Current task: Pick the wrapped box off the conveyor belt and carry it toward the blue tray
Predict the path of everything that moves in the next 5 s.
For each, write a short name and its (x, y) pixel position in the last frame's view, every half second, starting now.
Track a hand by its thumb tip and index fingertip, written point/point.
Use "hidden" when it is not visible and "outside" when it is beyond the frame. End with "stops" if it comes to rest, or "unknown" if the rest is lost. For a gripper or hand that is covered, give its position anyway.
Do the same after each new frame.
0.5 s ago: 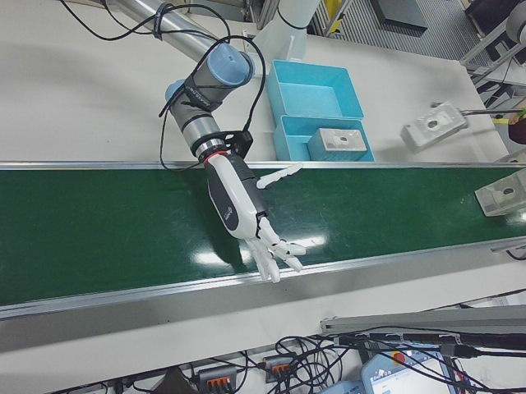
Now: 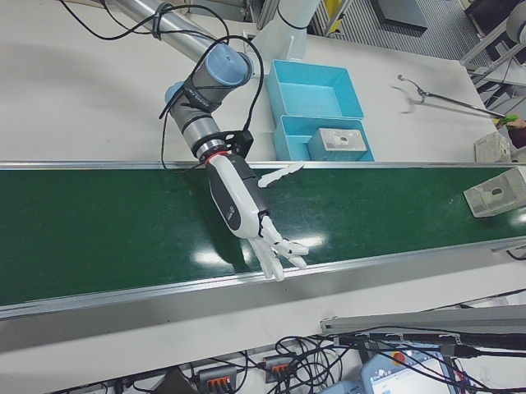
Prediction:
plastic-wrapped box: (501, 191) (491, 192) (482, 192) (473, 193) (461, 194) (448, 194) (433, 195) (418, 195) (403, 196) (387, 196) (371, 197)
white five-fingered robot hand: (303, 163)/(308, 251) (315, 164)/(323, 245) (326, 165)/(338, 240) (335, 166)/(351, 235) (334, 165)/(348, 238) (332, 165)/(344, 240) (331, 165)/(343, 240) (331, 164)/(343, 237) (332, 163)/(343, 235) (333, 161)/(345, 234) (334, 159)/(346, 233)

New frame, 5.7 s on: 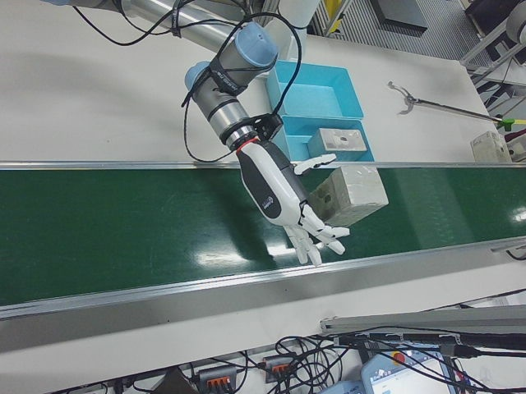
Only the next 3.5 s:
plastic-wrapped box: (348, 197) (336, 195) (346, 175) (357, 155) (367, 135) (372, 137) (376, 141) (381, 145)
white five-fingered robot hand: (335, 156)/(348, 231) (323, 165)/(341, 215) (332, 149)/(354, 194) (341, 133)/(367, 172) (349, 116)/(380, 150) (362, 108)/(396, 147) (375, 100)/(413, 145) (389, 92)/(429, 144)

